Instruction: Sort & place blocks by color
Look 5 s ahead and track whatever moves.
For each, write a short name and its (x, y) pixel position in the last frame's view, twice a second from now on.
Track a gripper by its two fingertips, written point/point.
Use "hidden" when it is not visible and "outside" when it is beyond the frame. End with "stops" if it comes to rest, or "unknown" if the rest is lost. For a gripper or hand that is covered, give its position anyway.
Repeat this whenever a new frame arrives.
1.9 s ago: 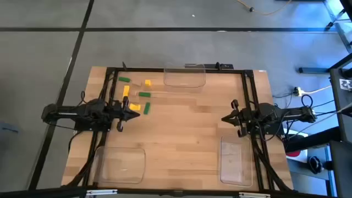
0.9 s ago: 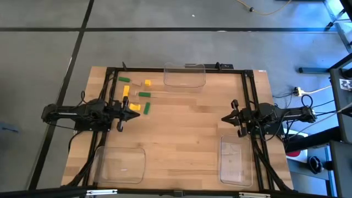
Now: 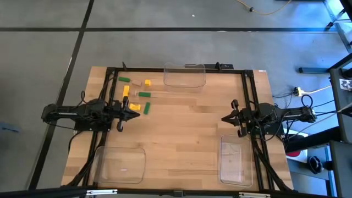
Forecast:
robot's right gripper: (222, 120)/(222, 119) (222, 120)/(222, 119) (222, 120)/(221, 119) (222, 120)/(222, 119) (222, 120)/(222, 119) (222, 120)/(222, 119) (222, 120)/(222, 119) (222, 120)/(222, 119) (222, 120)/(222, 119) (224, 117)/(224, 116) (252, 91)/(251, 91)

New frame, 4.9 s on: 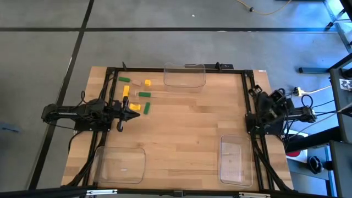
robot's left gripper: (140, 116)/(140, 116) (140, 116)/(140, 116) (140, 116)/(140, 116) (139, 115)/(139, 115) (137, 112)/(137, 112) (132, 105)/(132, 105) (139, 96)/(139, 97) (143, 86)/(145, 93) (145, 87)/(147, 94) (145, 89)/(147, 95) (145, 100)/(147, 107)
robot's right gripper: (259, 93)/(258, 92) (227, 93)/(227, 92) (206, 105)/(206, 104) (204, 106)/(204, 106) (203, 116)/(203, 116) (213, 105)/(213, 105) stops

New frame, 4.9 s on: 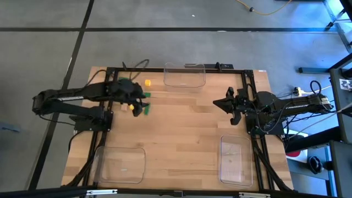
yellow arch block: (135, 107) (135, 107) (135, 107) (137, 105) (144, 99) (150, 93) (146, 110) (136, 141) (122, 167) hidden hidden
robot's left gripper: (146, 98)/(149, 105) (143, 99)/(144, 106) (141, 102)/(141, 109) (139, 105)/(139, 112) (139, 107)/(138, 113) (146, 100)/(147, 104) (153, 95)/(154, 99) (137, 148)/(135, 153) (125, 164)/(123, 169) (132, 163)/(131, 168) (132, 161)/(131, 168)

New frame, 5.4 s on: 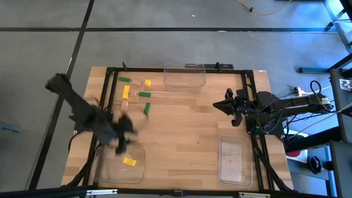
long yellow block: (126, 92) (126, 92) (126, 92) (126, 92) (126, 92) (126, 92) (126, 92) (130, 89) (134, 85) (141, 88) (150, 92)
robot's left gripper: (138, 134)/(138, 142) (129, 79)/(133, 85) (129, 74)/(135, 77) (125, 90)/(132, 91) (123, 90)/(129, 90) (122, 89)/(129, 90) (124, 93)/(131, 93) (128, 90)/(131, 91) (133, 82)/(136, 83) (142, 86)/(143, 88) (151, 90)/(152, 93)

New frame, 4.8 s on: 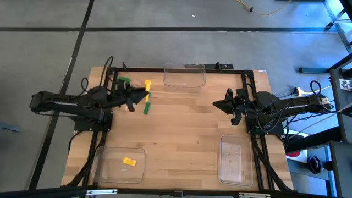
long yellow block: (147, 92) (155, 92) (159, 99) (154, 122) (146, 148) (126, 172) hidden hidden (128, 170) stops
robot's left gripper: (148, 89)/(149, 92) (156, 90)/(156, 93) (161, 98)/(161, 102) (161, 99)/(162, 102) (146, 147)/(146, 152) (127, 169)/(126, 174) (129, 168)/(128, 173) (130, 166)/(129, 173) (127, 163)/(125, 172) (141, 130)/(141, 139) (140, 81)/(141, 90)

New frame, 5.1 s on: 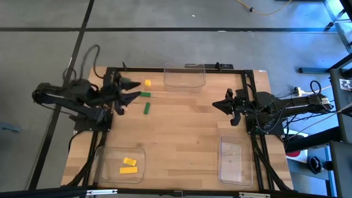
small yellow cube: (147, 83) (147, 83) (147, 83) (147, 83) (147, 83) (147, 83) (147, 83) hidden hidden (161, 87) (157, 97)
robot's left gripper: (141, 84)/(142, 92) (145, 89)/(146, 96) (144, 86)/(147, 92) (139, 73)/(146, 75) (147, 79)/(153, 82) (143, 78)/(151, 79) (145, 80)/(152, 80) (145, 84)/(152, 85) (148, 84)/(151, 85) (159, 83)/(162, 85) (157, 96)/(159, 100)

